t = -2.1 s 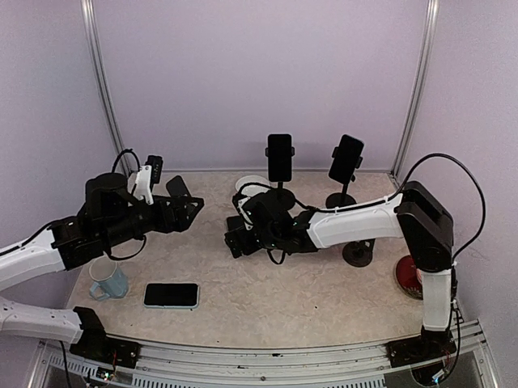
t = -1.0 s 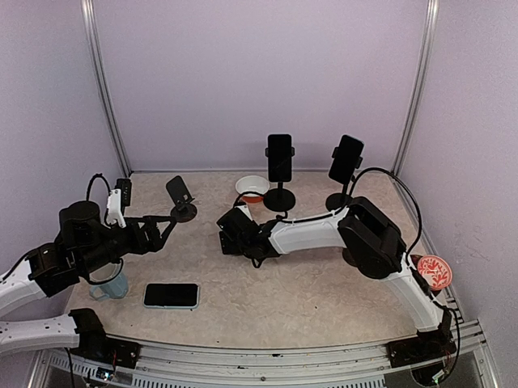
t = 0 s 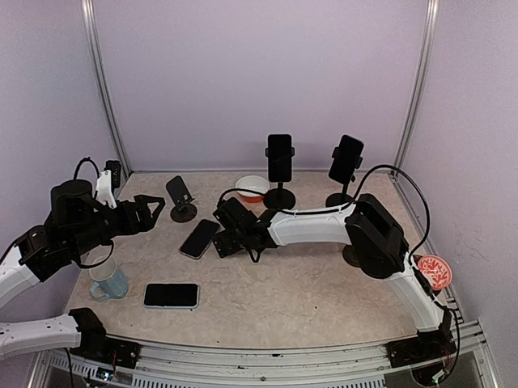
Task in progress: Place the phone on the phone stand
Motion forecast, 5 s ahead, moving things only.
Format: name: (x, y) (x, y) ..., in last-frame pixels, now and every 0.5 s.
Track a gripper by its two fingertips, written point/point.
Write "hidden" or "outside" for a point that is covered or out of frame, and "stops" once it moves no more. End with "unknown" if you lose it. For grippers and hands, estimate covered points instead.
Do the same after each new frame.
black phone: (200, 238) (200, 238) (200, 238) (200, 238) (205, 238) (217, 238) stops
robot's left gripper: (136, 206)/(163, 201) (137, 218)/(164, 212) (151, 225)/(179, 218) (168, 236)/(195, 230) (181, 240)/(208, 237) (201, 246)/(227, 245) (216, 231)/(241, 230) (177, 205)/(204, 199) (166, 207)/(193, 200) stops
robot's right gripper: (219, 244)/(246, 231) (183, 220)/(211, 203) (182, 242)/(206, 223) (213, 251)/(238, 231) (246, 223)/(276, 205) (262, 213)/(293, 199) (254, 231)/(282, 216) (228, 244)/(254, 229) (222, 258)/(247, 242) (220, 262)/(245, 246) (222, 260)/(242, 247)

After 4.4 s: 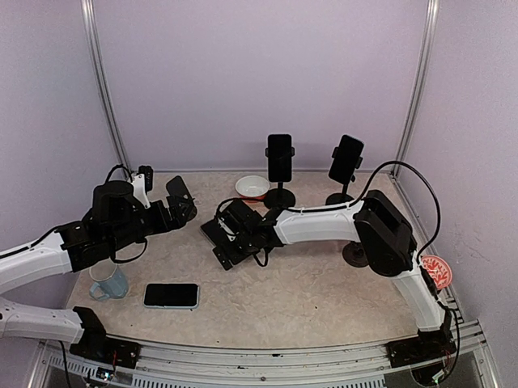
black phone: (221, 236) (219, 237) (218, 238) (218, 238) (218, 238) (218, 238) (218, 238) (205, 242) (187, 250) (182, 251) (182, 251)
robot's left gripper: (165, 210)/(192, 203) (164, 210)/(191, 203) (164, 210)/(191, 203) (164, 210)/(191, 204) (164, 211)/(192, 204) (162, 210)/(189, 203) (161, 210)/(187, 203) (157, 212)/(183, 204) (156, 215)/(182, 207) (170, 243)/(199, 240) (173, 240)/(202, 240)
robot's right gripper: (220, 260)/(245, 244) (220, 261)/(244, 246) (225, 258)/(240, 248) (218, 260)/(244, 243) (198, 233)/(226, 221) (208, 244)/(235, 233) (208, 245)/(235, 233) (213, 239)/(227, 233) (210, 248)/(231, 234) (228, 238)/(253, 217) (242, 234)/(268, 214)

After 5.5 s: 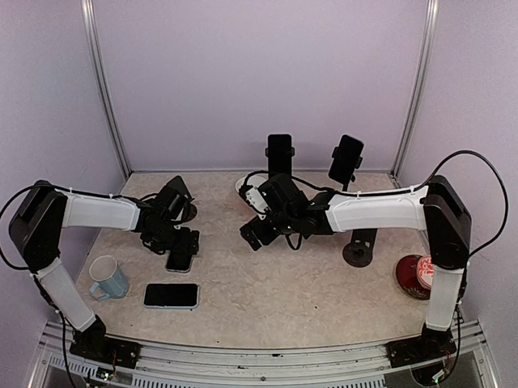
black phone: (182, 251) (182, 251) (182, 251) (190, 240) (198, 226) (207, 220) (217, 213) (226, 207) (226, 211) (224, 212) (191, 181)
robot's left gripper: (168, 247)/(197, 249) (169, 253)/(197, 255) (171, 252)/(194, 255) (174, 250)/(197, 253) (187, 226)/(211, 230) (188, 222)/(213, 225) (188, 202)/(218, 205) (190, 179)/(207, 184) (206, 195)/(211, 199) (213, 196)/(214, 197) (182, 165)/(183, 165)
robot's right gripper: (243, 235)/(268, 215) (242, 234)/(267, 214) (241, 234)/(266, 214) (239, 228)/(265, 215) (218, 208)/(238, 207) (198, 210)/(210, 211) (215, 204)/(216, 204) (230, 197)/(231, 196) (229, 202)/(229, 201) (226, 203)/(226, 201) (261, 196)/(265, 188)

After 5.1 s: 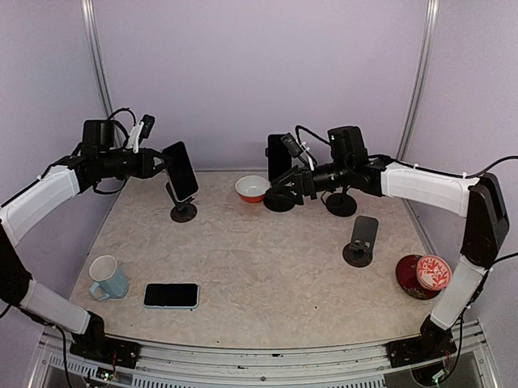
black phone: (180, 171) (172, 173) (175, 177) (177, 182) stops
robot's left gripper: (170, 161)/(172, 161) (163, 164)/(164, 164) (166, 168)/(167, 169) (170, 174)/(171, 174) (165, 172)/(175, 172) (150, 134)/(170, 136) (137, 126)/(161, 128) (117, 145)/(142, 144) (121, 149)/(147, 149) stops
robot's right gripper: (267, 195)/(272, 186) (276, 209)/(282, 198) (280, 208)/(286, 196) (282, 208)/(288, 196) (282, 210)/(289, 198) (275, 222)/(281, 203) (214, 287)/(216, 254) (187, 327)/(186, 293) (187, 317)/(191, 284) (189, 309)/(193, 280) (191, 305)/(194, 283)

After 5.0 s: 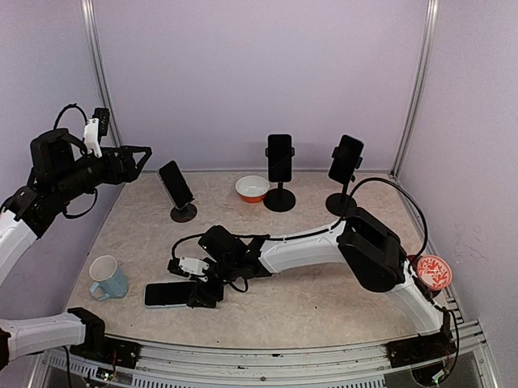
phone in light blue case: (172, 294) (214, 273) (256, 253) (270, 261) (270, 261) (271, 260) (271, 259) (272, 261) (273, 264) (274, 263) (273, 257)
robot's left gripper: (124, 151)/(150, 150) (128, 154)/(151, 152) (168, 174)/(188, 178) (179, 185)/(199, 188) (179, 185)/(199, 189) (171, 186)/(192, 191) (172, 188)/(192, 193) (173, 189)/(193, 194) (168, 187)/(187, 191) (168, 191)/(187, 195) (169, 192)/(188, 196)
robot's right gripper: (190, 305)/(193, 283) (222, 279)/(232, 257) (253, 238)/(269, 222) (270, 207)/(291, 193) (247, 256)/(259, 230) (259, 274)/(266, 248) (260, 272)/(267, 247) (257, 266)/(263, 248) (262, 276)/(271, 252) (271, 277)/(281, 252) (272, 273)/(280, 254)

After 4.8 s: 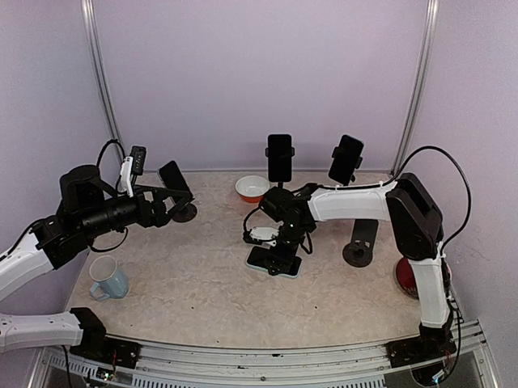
phone in light blue case: (274, 262) (272, 244) (250, 216) (236, 208) (230, 209) (229, 217) (235, 239) stops
robot's left gripper: (168, 191)/(188, 195) (170, 195)/(190, 198) (188, 205)/(203, 206) (208, 208)/(219, 208) (217, 207)/(220, 207) (220, 213)/(221, 213) (222, 232)/(223, 232) (223, 232)/(224, 233) (222, 234)/(223, 235) (222, 235)/(223, 236) (223, 230)/(224, 231)
robot's right gripper: (273, 273)/(280, 254) (270, 266)/(278, 246) (245, 224)/(260, 201) (231, 226)/(247, 201) (222, 230)/(237, 203) (220, 234)/(238, 197) (251, 226)/(254, 200) (254, 232)/(260, 208) (286, 207)/(304, 189) (338, 197)/(365, 192) (354, 210)/(382, 210)

